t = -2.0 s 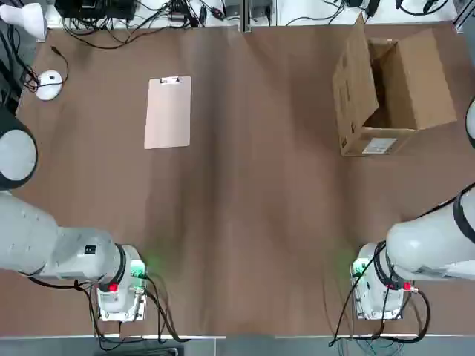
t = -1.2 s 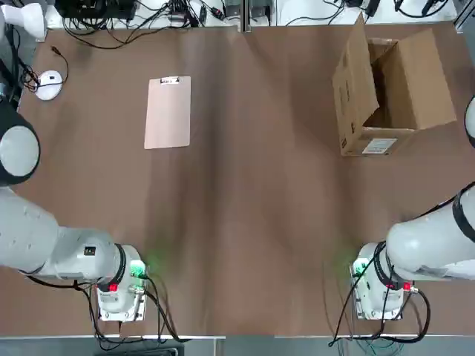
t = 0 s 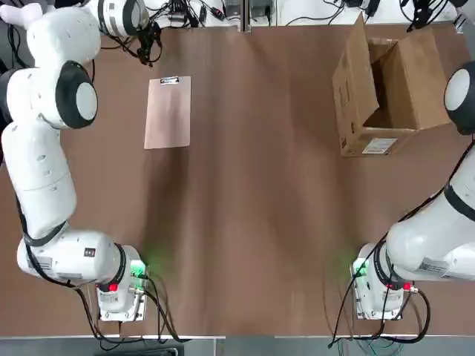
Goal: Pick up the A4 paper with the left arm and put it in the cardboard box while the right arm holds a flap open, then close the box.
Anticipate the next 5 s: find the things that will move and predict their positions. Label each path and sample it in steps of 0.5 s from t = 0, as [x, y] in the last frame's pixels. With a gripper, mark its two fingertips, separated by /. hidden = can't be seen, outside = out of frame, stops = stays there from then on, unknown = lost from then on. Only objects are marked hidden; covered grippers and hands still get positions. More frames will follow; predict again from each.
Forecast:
pink A4 paper clipboard: [168, 112] [168, 112] [168, 112] [168, 112] [166, 112] [165, 112] [164, 111] [154, 96] [145, 83] [135, 71] [130, 68]
brown cardboard box: [384, 95] [384, 95] [384, 95] [384, 95] [385, 94] [385, 93] [381, 83] [341, 80] [309, 89] [277, 98] [255, 107]
left gripper: [143, 65]/[152, 67] [151, 73]/[160, 72] [159, 82]/[168, 78] [166, 90]/[177, 83] [168, 85]/[175, 82] [168, 83]/[174, 82] [167, 81]/[172, 79] [157, 61]/[163, 60] [150, 45]/[155, 45] [143, 30]/[148, 29] [142, 25]/[147, 25]
right gripper: [408, 31]/[417, 28] [404, 38]/[413, 35] [399, 45]/[408, 42] [394, 53]/[404, 49] [391, 49]/[397, 47] [390, 47]/[395, 46] [386, 31]/[390, 30] [349, 28]/[353, 27] [321, 40]/[325, 38] [293, 51]/[297, 50] [272, 62]/[276, 61]

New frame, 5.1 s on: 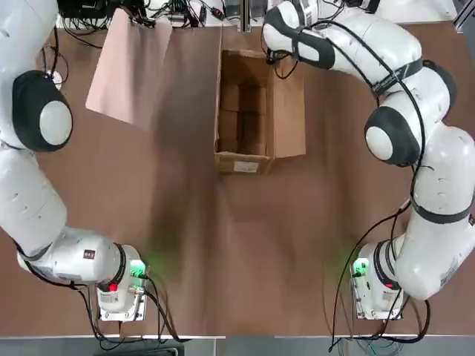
pink A4 paper clipboard: [130, 67] [137, 66] [153, 69] [172, 71] [201, 75] [224, 79] [240, 77] [244, 76] [242, 79] [240, 83] [241, 88]
left gripper: [142, 24]/[147, 24] [147, 19]/[152, 19] [159, 20]/[164, 20] [175, 19]/[180, 19] [201, 20]/[206, 20] [224, 24]/[229, 24] [239, 22]/[244, 22] [243, 22]/[248, 22] [241, 28]/[246, 28] [239, 35]/[245, 35] [240, 42]/[245, 42]
right gripper: [269, 64]/[272, 63] [269, 67]/[272, 66] [269, 69]/[273, 68] [270, 66]/[276, 66] [278, 52]/[283, 49] [326, 31]/[331, 27] [375, 22]/[391, 20] [388, 23]/[416, 30] [383, 30]/[409, 38] [377, 36]/[403, 45] [366, 56]/[390, 65]

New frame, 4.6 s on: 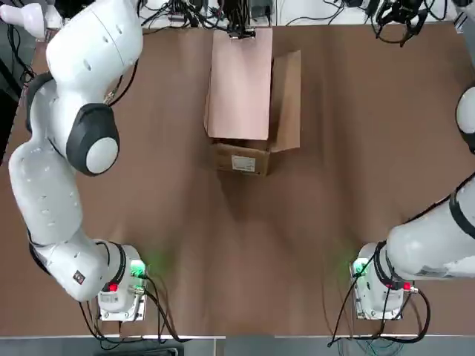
pink A4 paper clipboard: [240, 84] [242, 89] [242, 93] [241, 96] [239, 99] [239, 102] [240, 106] [242, 109] stops
left gripper: [239, 36]/[244, 36] [241, 43]/[246, 43] [241, 48]/[246, 48] [240, 52]/[245, 52] [239, 56]/[244, 56] [239, 60]/[245, 60] [240, 64]/[246, 64] [241, 68]/[248, 69] [237, 60]/[245, 62] [210, 38]/[220, 39] [197, 31]/[204, 31]
right gripper: [376, 38]/[402, 47] [363, 61]/[388, 69] [354, 70]/[378, 79] [347, 72]/[371, 81] [340, 73]/[364, 84] [334, 76]/[356, 87] [333, 79]/[353, 90] [337, 79]/[358, 90] [342, 78]/[362, 90] [334, 82]/[352, 92] [322, 91]/[330, 96]

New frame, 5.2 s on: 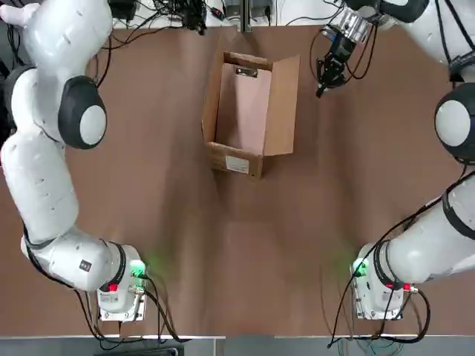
brown cardboard box: [244, 113] [244, 113] [244, 113] [241, 112] [239, 112] stops
left gripper: [199, 34]/[204, 33] [227, 52]/[232, 53] [239, 69]/[243, 69] [240, 67]/[244, 68] [228, 40]/[233, 41] outside outside outside outside outside outside
right gripper: [318, 95]/[321, 97] [301, 103]/[304, 105] [293, 85]/[296, 87] [279, 85]/[282, 86] [265, 94]/[268, 96] [258, 100]/[261, 102] [254, 103]/[257, 105] [254, 104]/[257, 106] [254, 102]/[257, 104] [253, 97]/[258, 100] [271, 57]/[288, 67]

